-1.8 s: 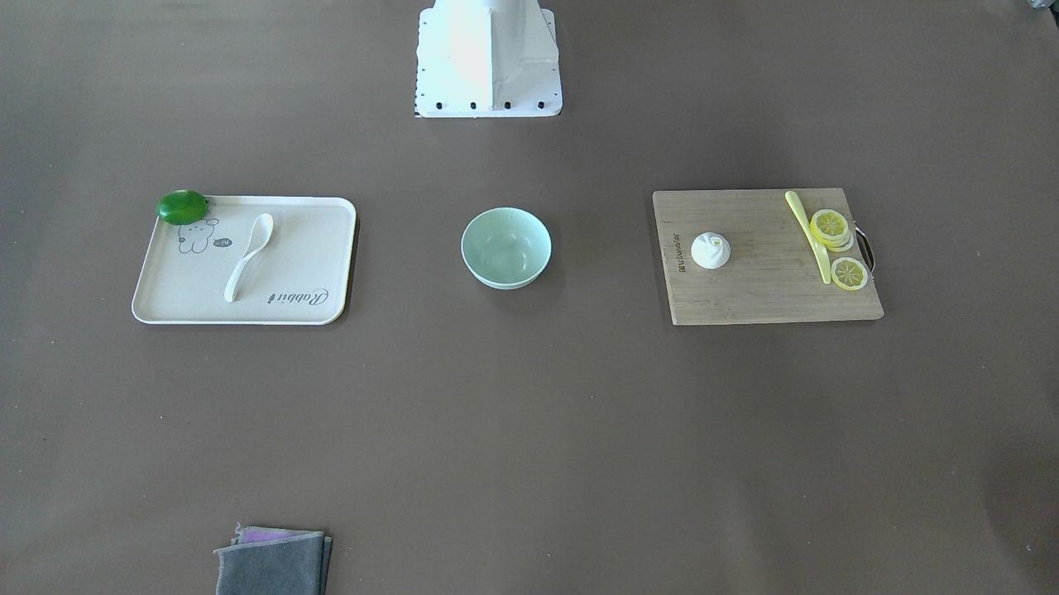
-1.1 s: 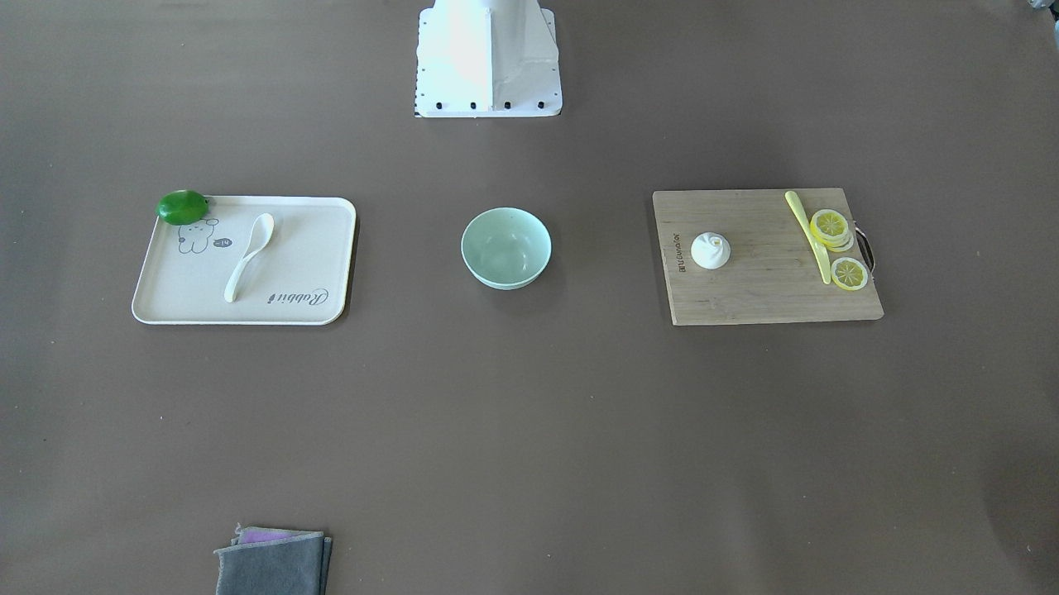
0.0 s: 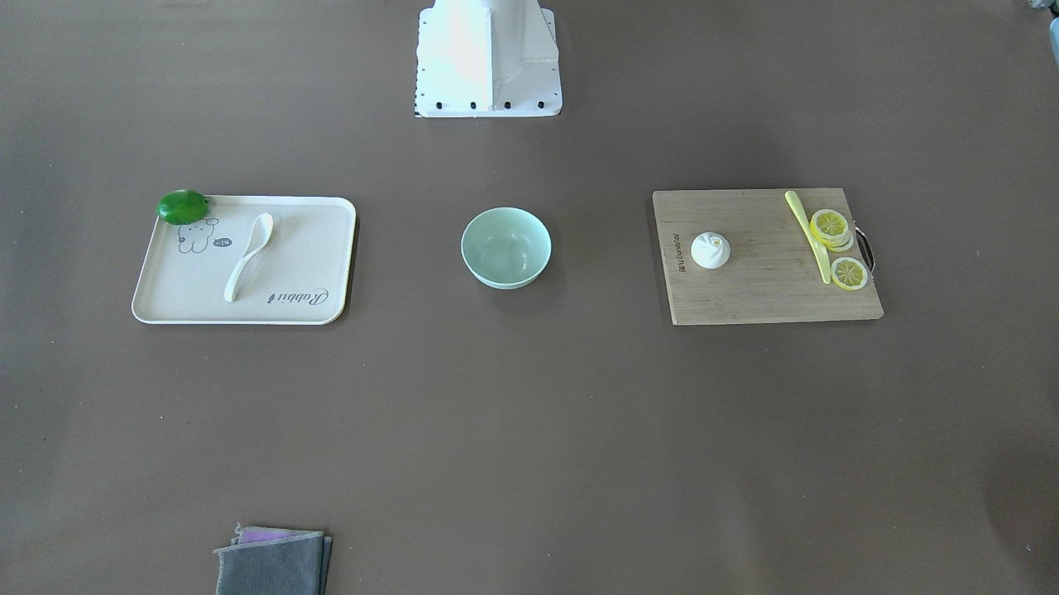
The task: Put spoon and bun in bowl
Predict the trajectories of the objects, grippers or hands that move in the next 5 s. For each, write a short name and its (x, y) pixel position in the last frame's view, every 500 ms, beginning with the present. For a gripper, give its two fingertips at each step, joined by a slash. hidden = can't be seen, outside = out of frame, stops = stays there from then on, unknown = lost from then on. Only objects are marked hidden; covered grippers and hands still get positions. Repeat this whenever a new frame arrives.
white ceramic spoon: (253, 255) (253, 255) (253, 255) (253, 255) (253, 255) (258, 254) (275, 251) (320, 246) (414, 234) (472, 233) (482, 245)
robot's left gripper: outside outside outside outside outside/(1055, 213) outside/(1052, 214) outside/(1051, 215) (1034, 237)/(975, 240) (890, 256)/(834, 264) (811, 250)/(754, 259) (771, 231)/(715, 241)
robot's right gripper: outside (47, 311)/outside (240, 312)/(184, 300) (262, 302)/(212, 287) (261, 295)/(223, 282) (261, 285)/(231, 273) (256, 275)/(247, 271) (320, 271)/(311, 266) (430, 249)/(422, 242) (464, 254)/(457, 248) (464, 265)/(456, 258)

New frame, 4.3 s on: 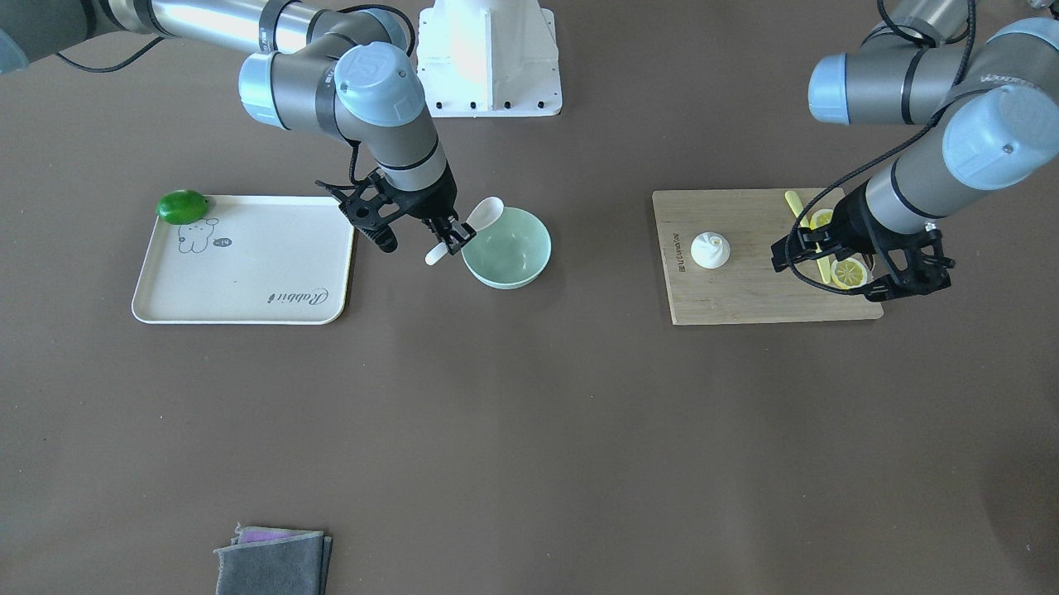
white ceramic spoon: (468, 228) (478, 240) (487, 252) (491, 258) stops
white steamed bun: (710, 250) (710, 250) (710, 250) (711, 250) (713, 250) (701, 247) (653, 237) (605, 227) (560, 223) (522, 234) (496, 241)
robot's left gripper: (835, 257)/(778, 266) (787, 239)/(730, 248) (754, 225)/(699, 234) (749, 220)/(695, 228) (745, 230)/(697, 236) (723, 236)/(706, 238) (690, 240)/(682, 241) (590, 213)/(585, 214) (512, 197)/(507, 198) (522, 188)/(487, 196) (605, 202)/(552, 208)
robot's right gripper: (456, 249)/(449, 243) (465, 260)/(458, 254) (464, 277)/(443, 258) (426, 300)/(386, 263) (416, 301)/(375, 265) (415, 300)/(374, 264) (396, 298)/(355, 262) (303, 299)/(258, 266) (237, 308)/(191, 277) (225, 312)/(179, 280) (189, 315)/(139, 287)

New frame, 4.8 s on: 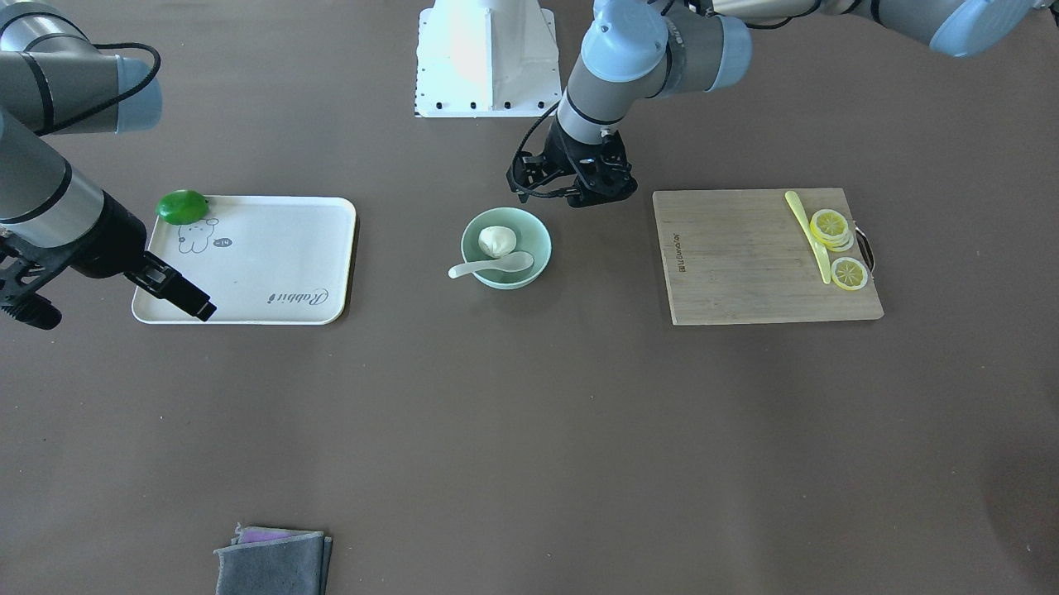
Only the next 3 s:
robot's left gripper: (575, 191)/(523, 199) (687, 231)/(632, 231) (825, 247)/(765, 240) (938, 240)/(873, 229) (1026, 223)/(959, 213) outside/(1006, 195) outside/(1019, 192)
robot's right gripper: (208, 314)/(160, 285) (118, 313)/(62, 292) outside outside outside outside outside

